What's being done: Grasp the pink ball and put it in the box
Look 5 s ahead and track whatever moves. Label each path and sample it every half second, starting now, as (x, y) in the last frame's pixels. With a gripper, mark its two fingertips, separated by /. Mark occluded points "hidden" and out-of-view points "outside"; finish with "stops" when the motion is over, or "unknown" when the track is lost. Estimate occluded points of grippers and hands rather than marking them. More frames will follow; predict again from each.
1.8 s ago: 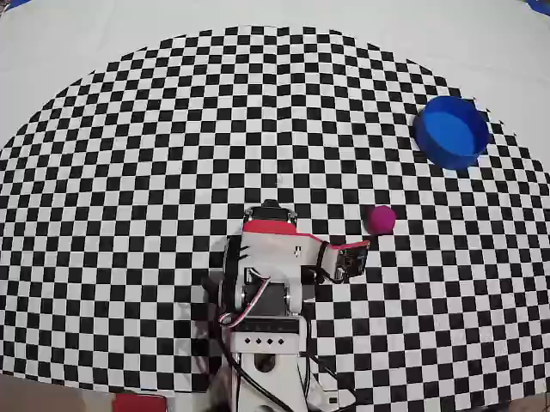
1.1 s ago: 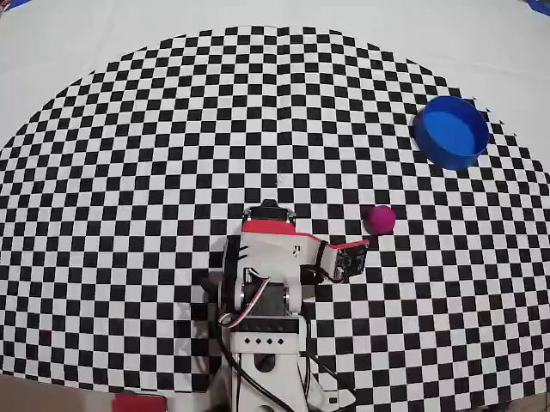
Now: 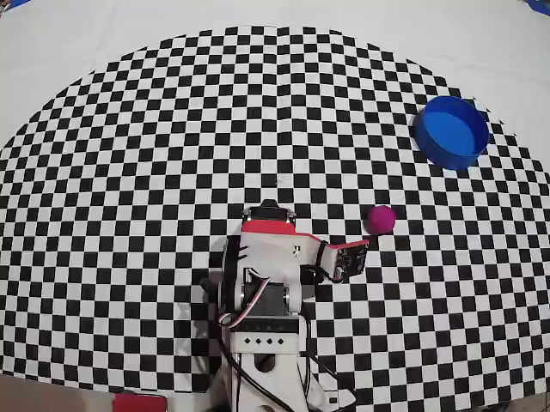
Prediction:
gripper: (274, 183)/(274, 182) (274, 183)/(274, 182) (274, 183)/(274, 182) (274, 183)/(274, 182) (274, 183)/(274, 182) (274, 183)/(274, 182) (272, 182)/(272, 182) (269, 142)/(268, 126) (270, 114)/(262, 93) (278, 118)/(247, 105) (281, 113)/(243, 113)

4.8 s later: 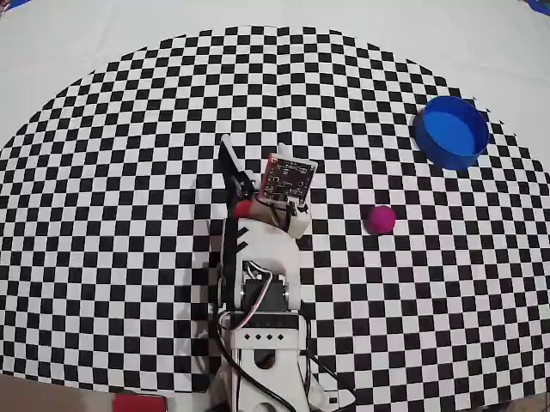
gripper: (281, 118)/(244, 113) (285, 110)/(247, 110) (322, 111)/(284, 106) (381, 131)/(345, 118) (415, 149)/(381, 131) (437, 161)/(405, 140) (445, 173)/(414, 150) (439, 183)/(409, 162) (429, 186)/(400, 166) (425, 190)/(397, 171) (422, 203)/(396, 183)

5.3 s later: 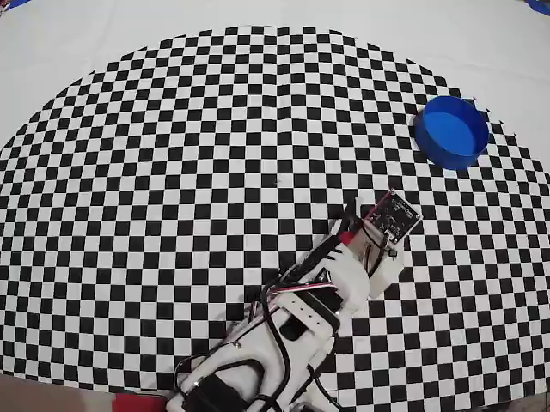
gripper: (421, 205)/(392, 183) (415, 215)/(387, 193) (418, 211)/(390, 189) (420, 208)/(393, 187) (424, 204)/(397, 183) (425, 203)/(398, 182) (426, 202)/(399, 181) (425, 203)/(399, 183) (427, 202)/(401, 182) stops

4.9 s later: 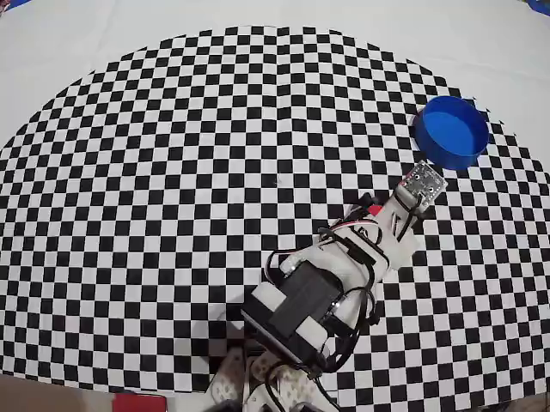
gripper: (429, 199)/(404, 179) (427, 202)/(402, 182) (427, 203)/(402, 183) (426, 202)/(416, 194) (428, 200)/(418, 191) (442, 182)/(431, 173) (457, 163)/(445, 154) (467, 147)/(456, 138) (480, 128)/(468, 119) (485, 122)/(474, 113) (483, 114)/(472, 105)

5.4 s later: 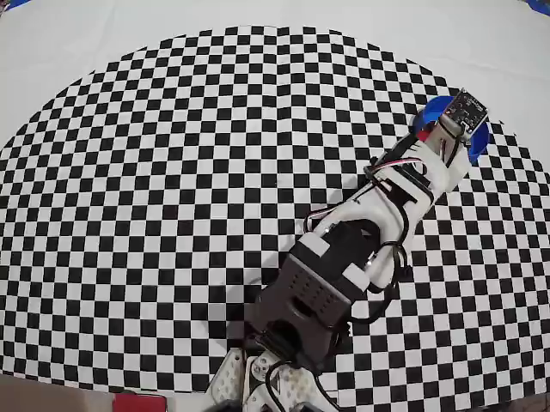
gripper: (479, 113)/(468, 105) (484, 104)/(473, 96) (488, 99)/(477, 91) (490, 96)/(480, 88) (491, 95)/(481, 88) (489, 99)/(479, 91) (490, 91)/(480, 83) (490, 91)/(480, 84) (490, 91)/(471, 78) (491, 89)/(464, 66) (442, 33)/(441, 31)

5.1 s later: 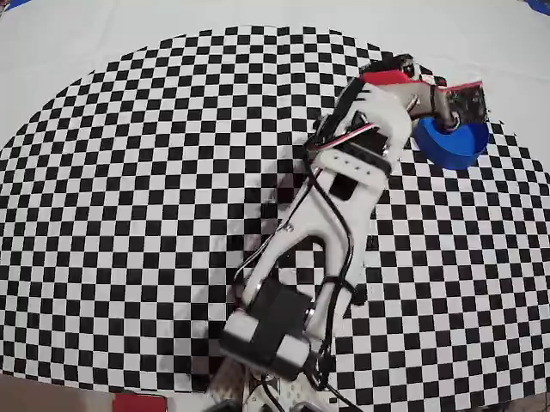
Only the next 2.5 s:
gripper: (422, 32)/(422, 31) (301, 75)/(301, 75) (283, 150)/(283, 150) (272, 183)/(272, 183) stops

